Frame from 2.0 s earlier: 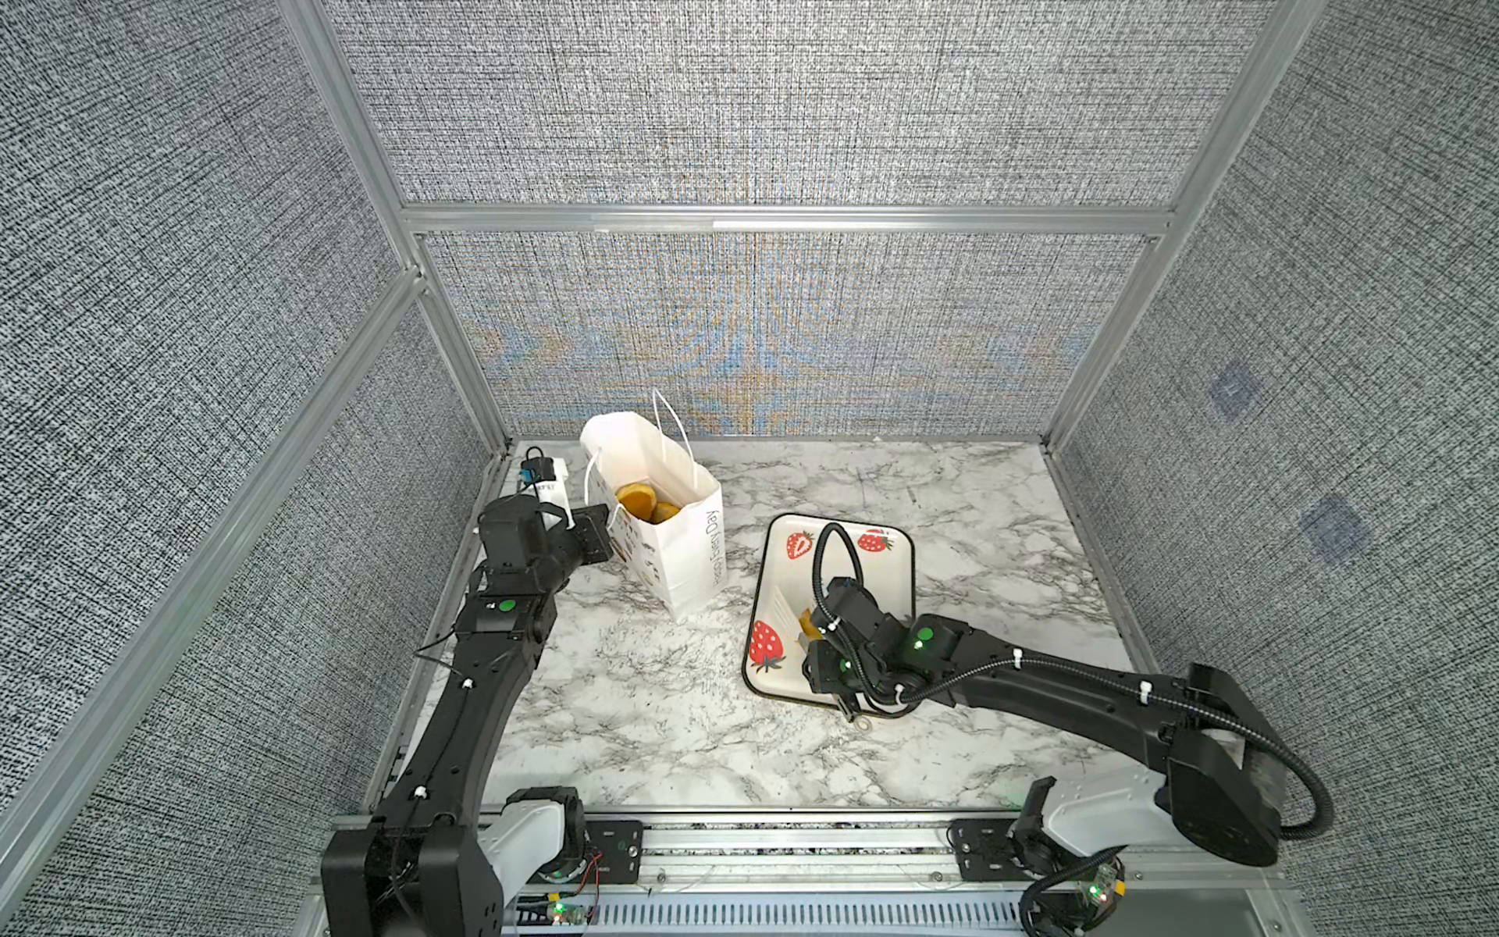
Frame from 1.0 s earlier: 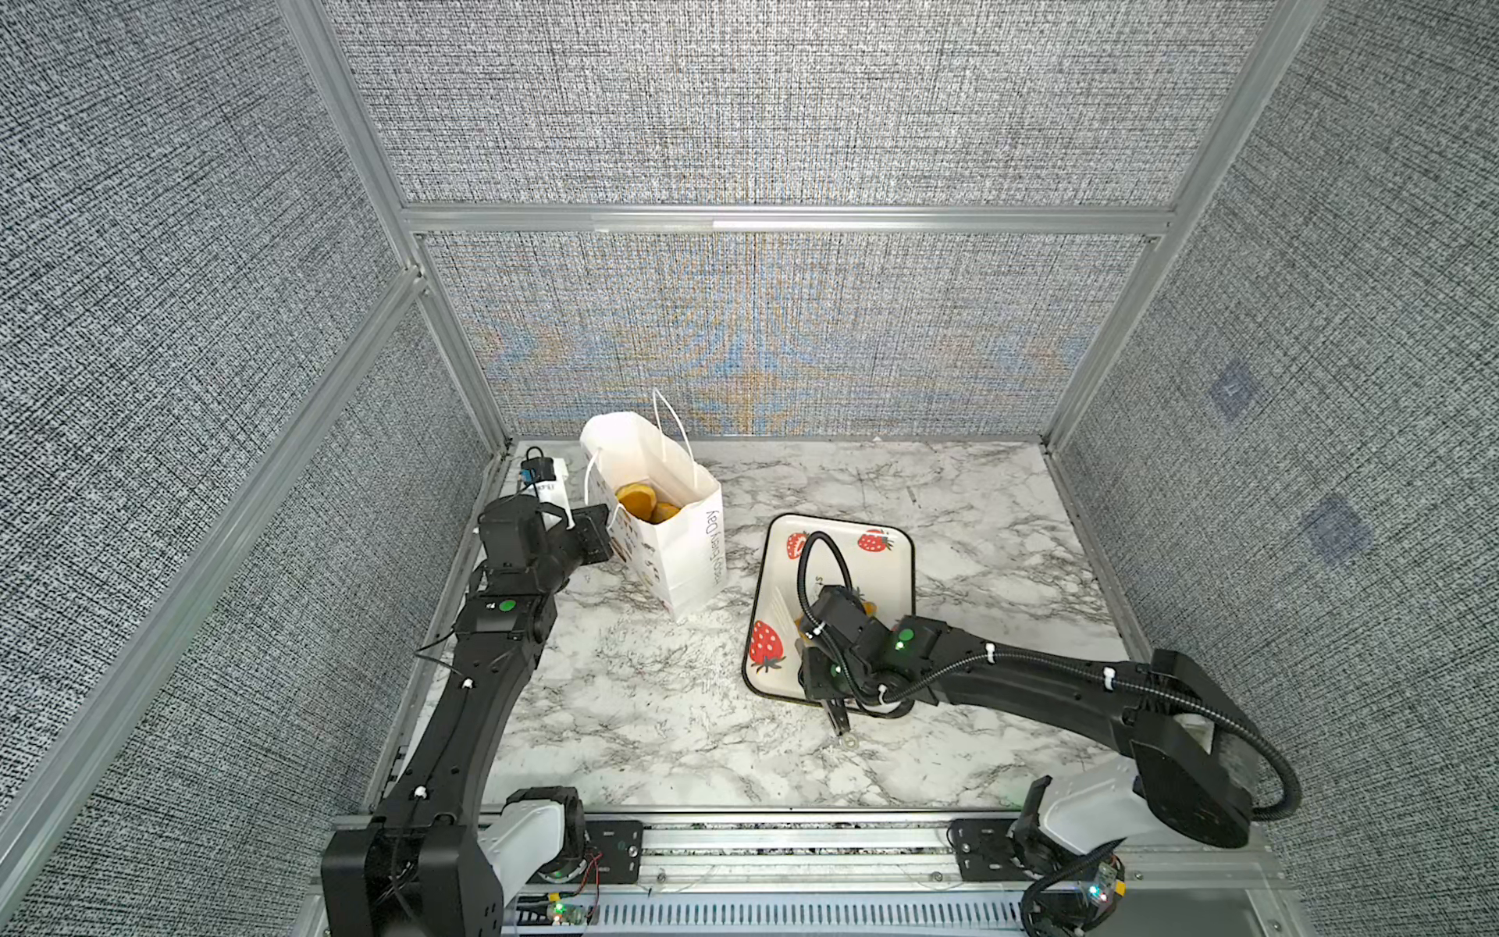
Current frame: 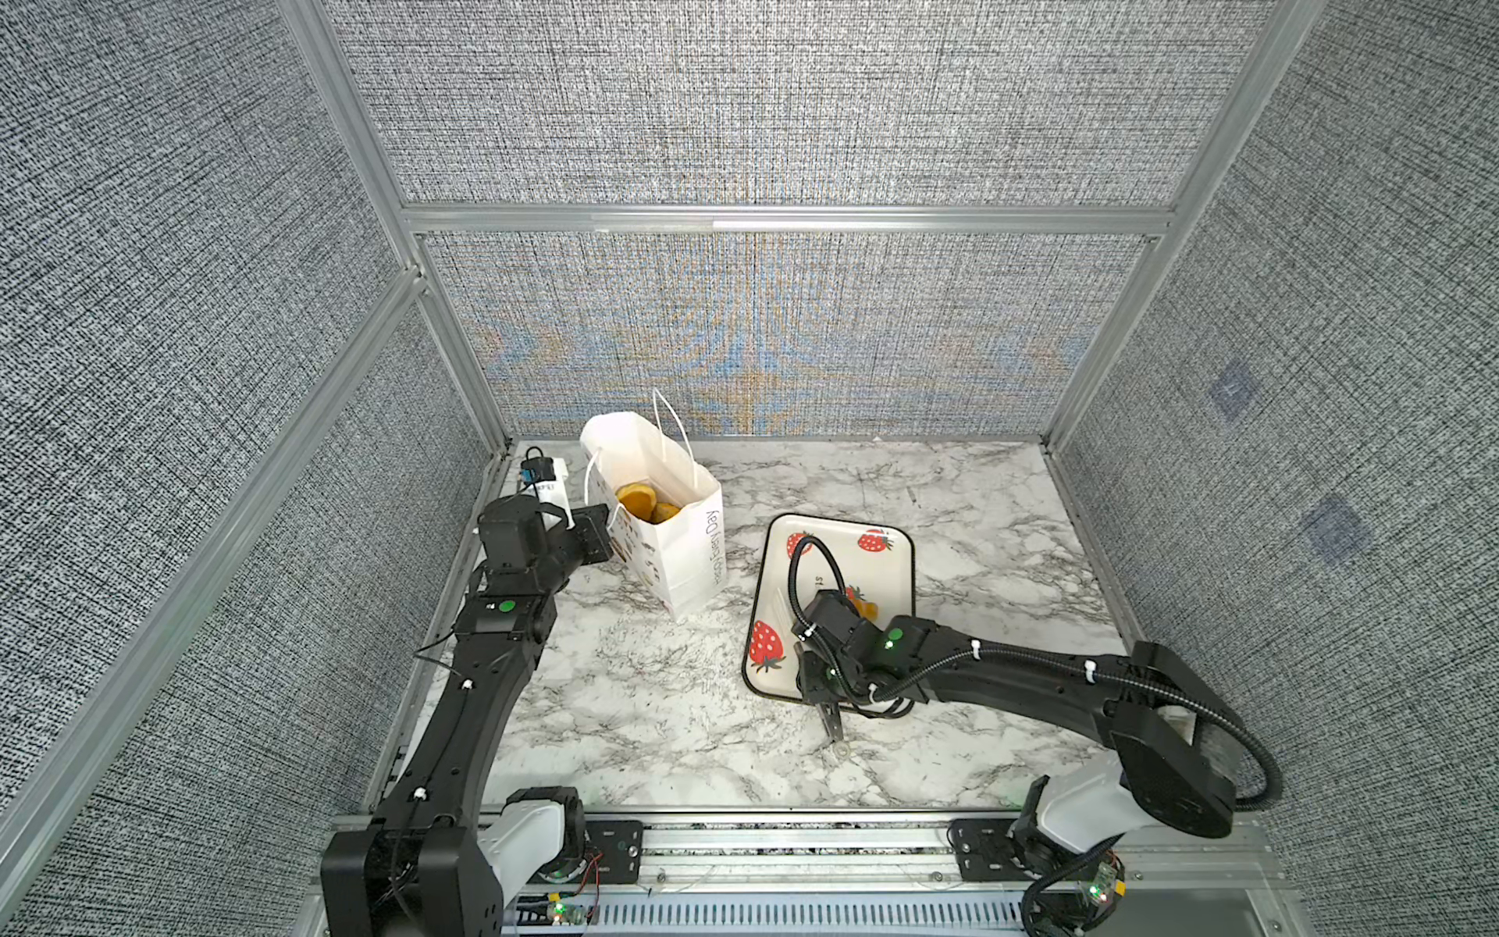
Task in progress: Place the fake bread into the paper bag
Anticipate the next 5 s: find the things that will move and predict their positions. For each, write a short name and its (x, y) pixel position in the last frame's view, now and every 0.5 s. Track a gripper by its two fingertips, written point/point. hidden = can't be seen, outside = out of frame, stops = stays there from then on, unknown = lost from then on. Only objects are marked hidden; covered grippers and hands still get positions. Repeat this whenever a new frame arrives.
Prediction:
golden fake croissant: (846, 621) (859, 626) (864, 628) (864, 628) (864, 628) (862, 628) (854, 620) (837, 584) (812, 535) (777, 492) (732, 468)
robot's right gripper: (800, 682)/(827, 680) (829, 678)/(858, 676) (864, 682)/(895, 683) (888, 695)/(921, 701) (875, 691)/(906, 699) (872, 687)/(902, 696) (877, 682)/(894, 687) (863, 649)/(879, 652) (846, 607)/(862, 608) (818, 574)/(835, 571) (783, 557)/(801, 548)

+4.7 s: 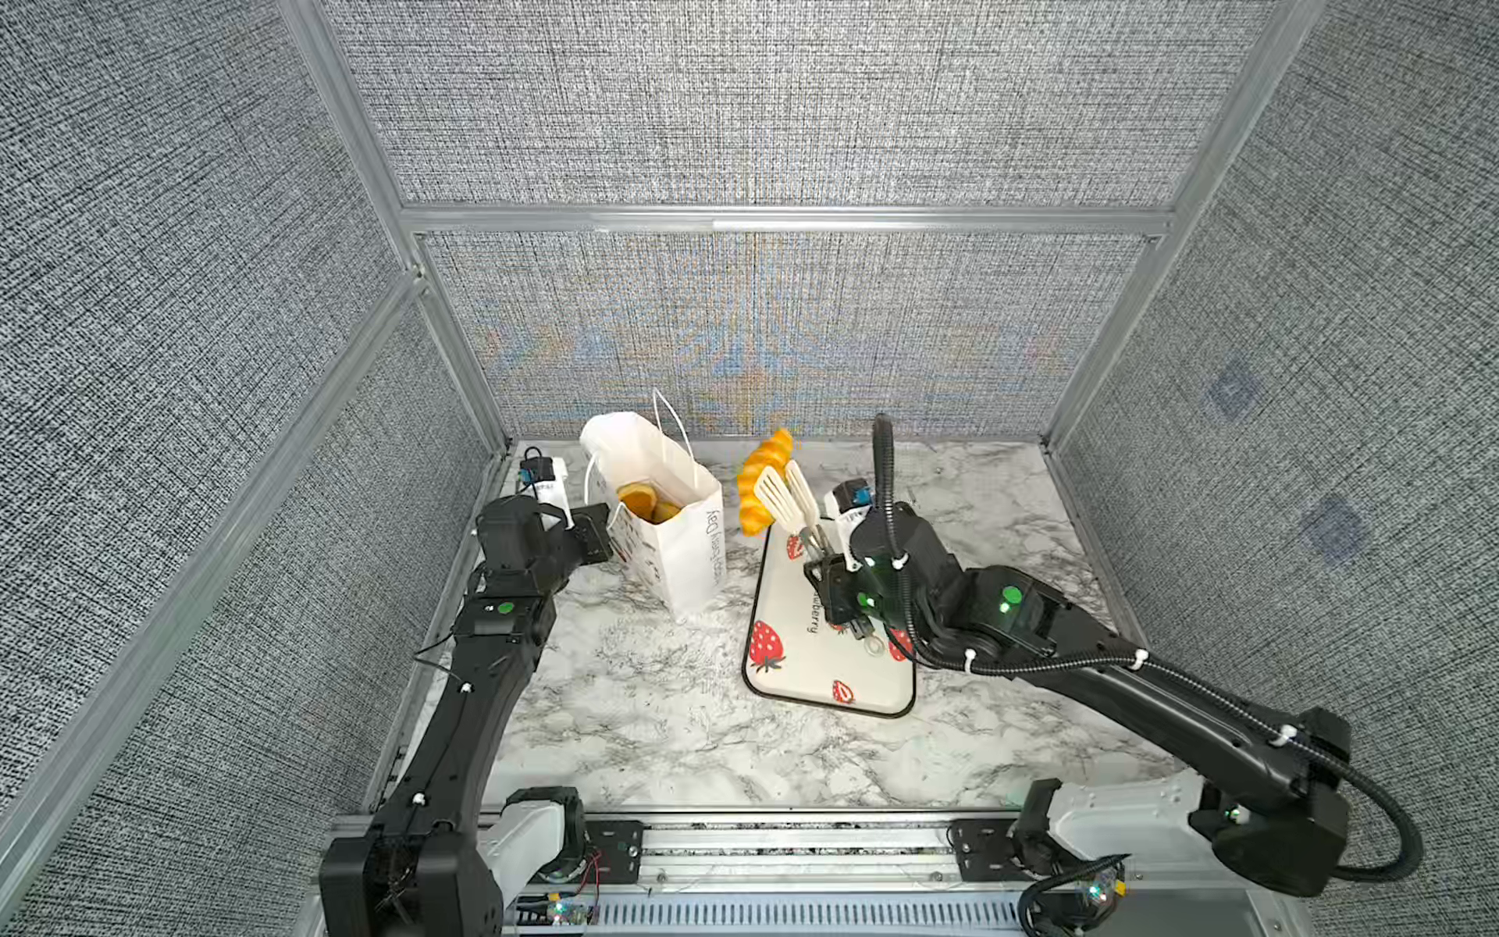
golden fake croissant: (761, 478) (712, 461) (664, 444) (652, 445) (649, 463) (649, 482) (649, 499) stops
robot's left gripper: (605, 507)/(607, 507) (604, 507)/(606, 507) (604, 507)/(606, 507) (604, 507)/(606, 507) (603, 507)/(605, 507) (603, 507)/(605, 507) (603, 507)/(606, 507) (604, 507)/(606, 507) (590, 502)/(616, 497) (563, 495)/(621, 484) (539, 508)/(601, 493)
robot's right gripper: (807, 568)/(824, 563) (765, 549)/(783, 539) (728, 526)/(745, 513) (717, 518)/(732, 505) (714, 528)/(731, 513) (712, 534)/(735, 513) (713, 532)/(739, 509) (736, 530)/(764, 508) (774, 535)/(805, 517) (781, 532)/(812, 519) (843, 521)/(875, 514)

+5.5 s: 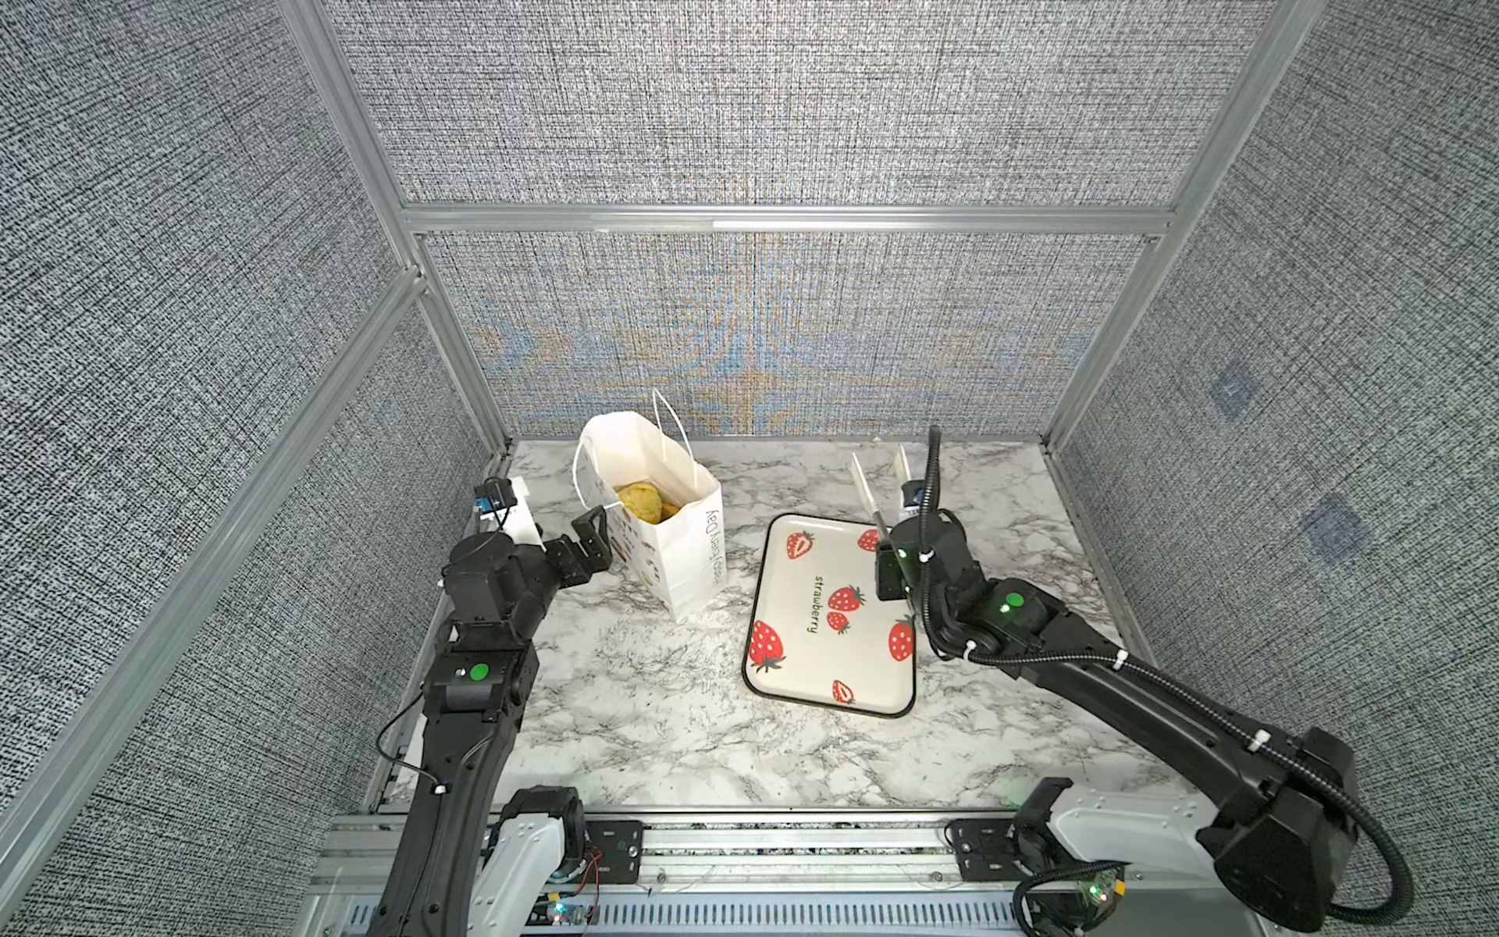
robot's left gripper: (540, 526)/(602, 510) (551, 586)/(603, 557) (552, 590)/(602, 560) (558, 586)/(610, 564) (564, 568)/(620, 554) (560, 561)/(618, 550) (545, 551)/(606, 538) stops
robot's right gripper: (880, 545)/(910, 542) (914, 566)/(943, 569) (935, 590)/(963, 596) (941, 604)/(969, 611) (942, 611)/(969, 617) (956, 609)/(982, 618) (961, 600)/(986, 610) (955, 582)/(980, 591) (948, 577)/(987, 591) (942, 579)/(996, 598) (938, 558)/(995, 573)

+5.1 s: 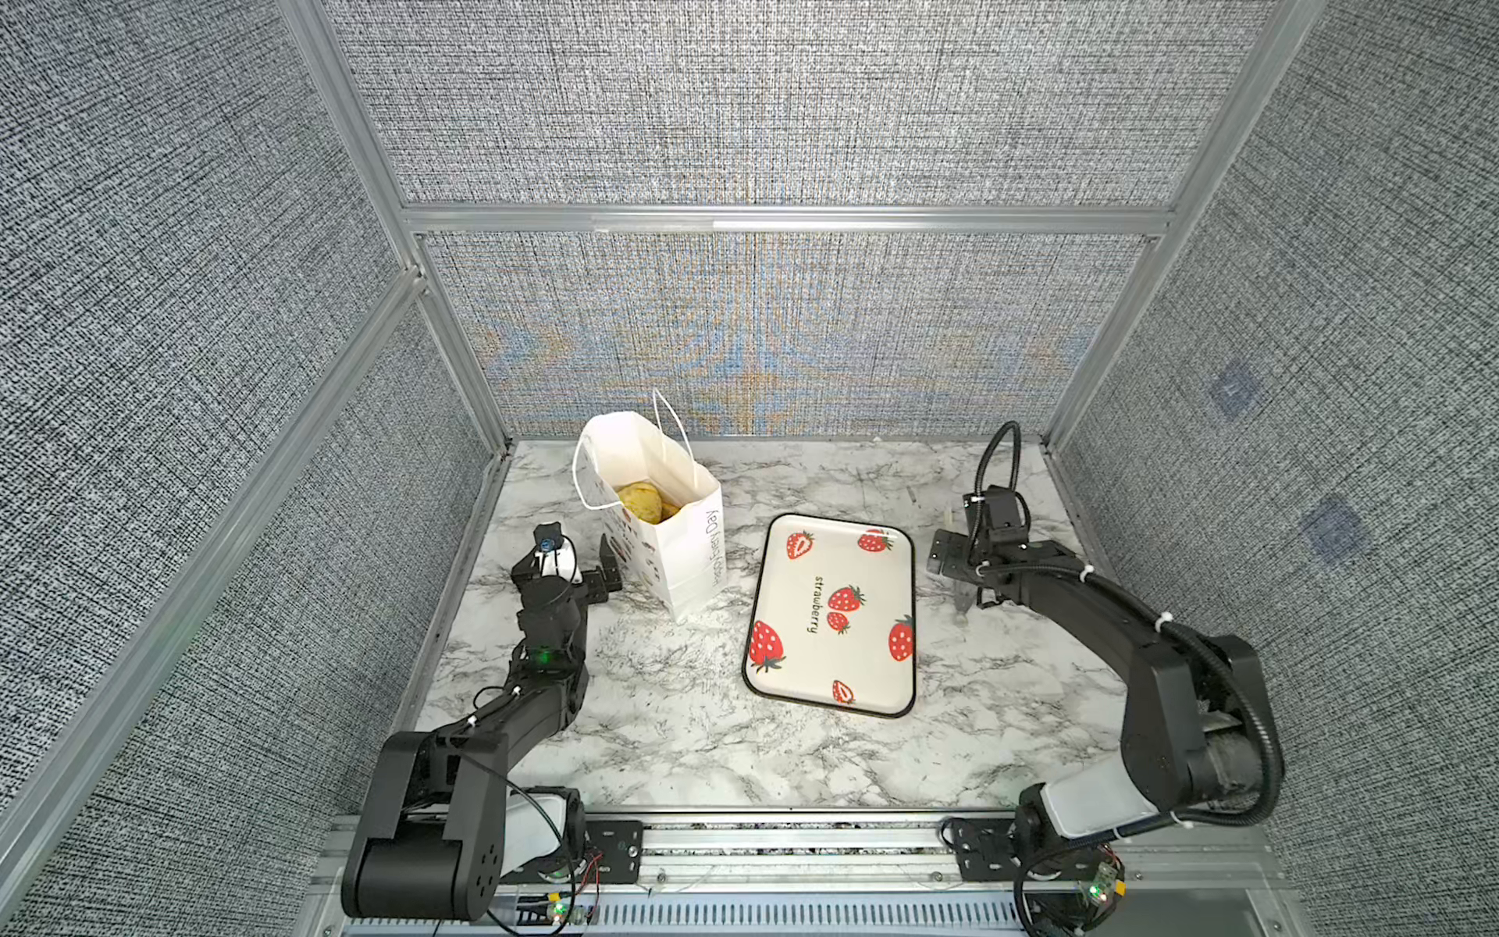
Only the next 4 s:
robot's left gripper: (540, 547)/(603, 538) (540, 556)/(604, 550) (543, 562)/(606, 559) (540, 575)/(602, 571) (543, 569)/(604, 566) stops
robot's right gripper: (939, 553)/(997, 568) (942, 555)/(1003, 565) (950, 565)/(1011, 573) (962, 568)/(1025, 574) (974, 571)/(1038, 579) (977, 568)/(1037, 576) (962, 565)/(1020, 569) stops

